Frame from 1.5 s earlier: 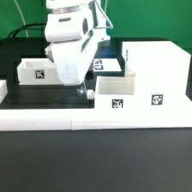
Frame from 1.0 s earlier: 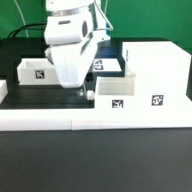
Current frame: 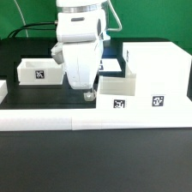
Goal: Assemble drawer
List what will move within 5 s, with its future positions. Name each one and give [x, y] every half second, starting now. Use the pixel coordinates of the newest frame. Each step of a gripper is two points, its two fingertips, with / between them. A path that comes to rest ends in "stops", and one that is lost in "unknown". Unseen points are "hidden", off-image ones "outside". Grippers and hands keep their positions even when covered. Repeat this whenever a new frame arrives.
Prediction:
white drawer with knob: [117, 95] [117, 95] [117, 95] [117, 95] [122, 95] stops
gripper: [90, 97]/[94, 84] [89, 98]/[92, 84] [92, 100]/[93, 85] [89, 100]/[88, 85] [96, 98]/[96, 83] [87, 98]/[88, 83] [82, 92]/[83, 78] [88, 96]/[91, 81] [89, 97]/[95, 82] [89, 98]/[92, 82] [88, 99]/[91, 83]

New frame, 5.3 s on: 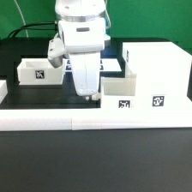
white drawer with knob: [122, 95] [122, 95] [122, 95] [122, 95] [129, 95] [136, 95] [140, 95] [142, 95] [144, 95] stops
gripper: [87, 99]/[86, 83] [87, 99]/[87, 82] [84, 97]/[83, 80] [84, 97]/[83, 81] [98, 99]/[95, 81] [115, 99]/[110, 81] [99, 98]/[96, 81] [106, 99]/[103, 81] [111, 98]/[110, 81] [95, 97]/[94, 81] [71, 77]/[75, 64]

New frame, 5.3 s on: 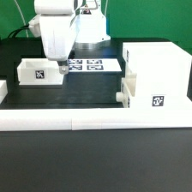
white drawer with knob: [41, 71] [41, 71] [41, 71] [41, 71] [41, 71] [41, 71] [41, 71] [41, 71] [41, 72] [45, 68] [53, 65]
gripper: [65, 71]/[69, 59] [63, 71]/[71, 59] [46, 61]/[69, 54] [44, 56]/[72, 52] [51, 61]/[78, 59] [48, 67]/[74, 65] [46, 74]/[71, 72] [55, 74]/[67, 73] [60, 73]/[62, 73] [63, 70]/[64, 70] [76, 59]/[78, 59]

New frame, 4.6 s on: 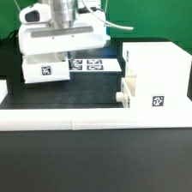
white drawer with knob: [46, 67] [54, 64] [63, 61] [69, 65] [76, 72] [80, 74] [85, 76] [86, 76] [91, 78] [97, 79] [101, 78]
gripper: [66, 67]/[67, 67] [79, 57]/[80, 57] [84, 59]/[86, 59] [81, 63]/[82, 62] [82, 68]/[82, 67] [80, 69]/[80, 68] [81, 71]/[82, 70] [84, 73]/[84, 72] [87, 75]/[87, 74] [88, 74]/[88, 74] [92, 73]/[92, 72]

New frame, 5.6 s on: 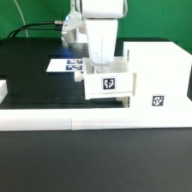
white drawer with knob: [107, 77] [107, 78] [108, 78] [109, 78] [110, 78] [111, 78] [116, 77] [118, 77] [120, 77] stops
gripper: [98, 73]/[97, 72] [98, 73]/[98, 73] [100, 74]/[100, 73] [99, 74]/[99, 73] [100, 74]/[100, 73] [100, 74]/[100, 73] [106, 73]/[106, 73] [108, 74]/[108, 73] [109, 73]/[106, 69] [107, 65]/[103, 56] [90, 64]/[87, 55]

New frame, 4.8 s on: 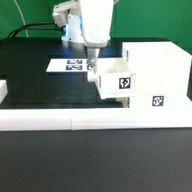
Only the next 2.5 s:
white drawer with knob: [120, 77] [120, 77] [124, 77] [133, 76] [144, 76] [147, 76]
gripper: [93, 63]/[89, 55] [80, 72]/[78, 62] [86, 83]/[85, 70] [95, 84]/[96, 71] [110, 84]/[111, 71] [102, 83]/[104, 69]

